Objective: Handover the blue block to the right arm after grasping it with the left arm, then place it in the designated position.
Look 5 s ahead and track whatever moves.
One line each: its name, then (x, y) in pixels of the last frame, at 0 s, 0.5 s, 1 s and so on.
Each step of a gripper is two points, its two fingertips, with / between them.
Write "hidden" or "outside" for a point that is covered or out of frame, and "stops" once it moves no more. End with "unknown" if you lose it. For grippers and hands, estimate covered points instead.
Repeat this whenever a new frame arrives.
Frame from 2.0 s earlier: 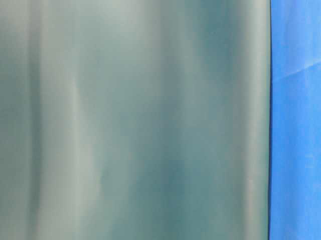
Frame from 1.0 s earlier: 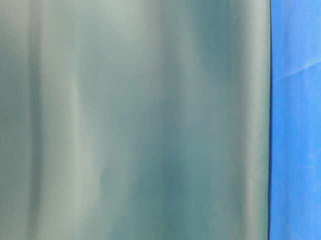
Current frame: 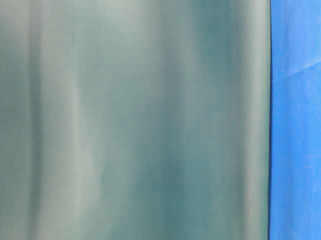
left gripper: outside outside (110, 29)/(125, 43) (107, 22)/(123, 37) (190, 26)/(194, 44) (241, 51)/(236, 56) (240, 51)/(235, 56) (239, 51)/(234, 57) (267, 52)/(260, 58) (312, 53)/(302, 59) outside

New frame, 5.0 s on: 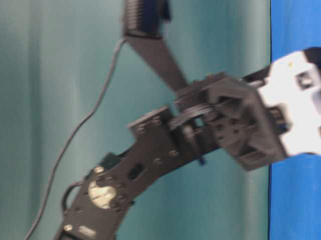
blue block: hidden hidden hidden hidden hidden (238, 75) (164, 89) (160, 89) (161, 90) (143, 95) (89, 127)
left gripper: outside outside outside outside outside (269, 61)/(258, 71) (189, 75)/(185, 86) (184, 76)/(180, 87) (185, 76)/(181, 87) (163, 77)/(165, 88) (96, 106)/(110, 107)

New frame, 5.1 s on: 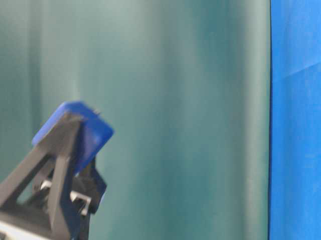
blue block: (73, 138) (69, 146) (66, 152) stops
left gripper: (76, 116)/(93, 113) (69, 125)/(88, 120) (64, 132)/(84, 125) stops

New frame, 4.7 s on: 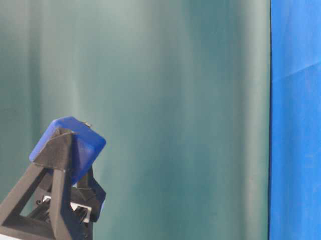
blue block: (67, 151) (67, 151) (68, 151) (67, 151) (66, 151) (69, 151) (68, 150) (72, 146) (72, 105) (66, 64) (63, 52)
right gripper: outside (37, 75)/(100, 59) (40, 142)/(105, 124) (44, 158)/(106, 142) (49, 171)/(108, 156) (52, 171)/(110, 155) (52, 171)/(110, 155) (56, 167)/(114, 150) (55, 128)/(112, 109) (52, 89)/(105, 70) (52, 68)/(93, 55)

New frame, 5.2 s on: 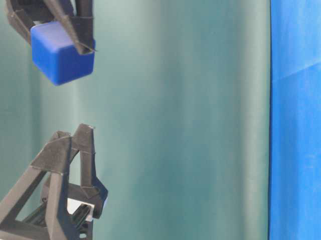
blue block: (63, 52) (61, 53) (65, 53) (68, 52) (72, 52) (76, 51) (100, 38) (125, 26) (159, 26) (265, 66) hidden
right gripper: (53, 61)/(87, 52) (61, 54)/(73, 52) (64, 53)/(76, 52) (68, 53)/(80, 51) (71, 53)/(85, 51) (75, 52)/(89, 50) (99, 41)/(117, 35) (123, 29)/(144, 19) (156, 31)/(182, 18) (261, 72)/(297, 55) (314, 92)/(320, 75)

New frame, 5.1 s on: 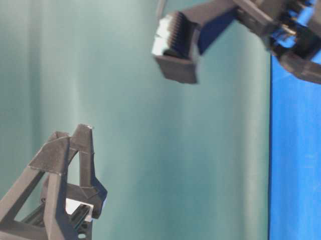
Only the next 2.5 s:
right gripper: (320, 95)/(320, 77) (320, 102)/(320, 84) (320, 108)/(320, 91) (313, 109)/(320, 91) (293, 99)/(320, 82) (191, 71)/(201, 54)

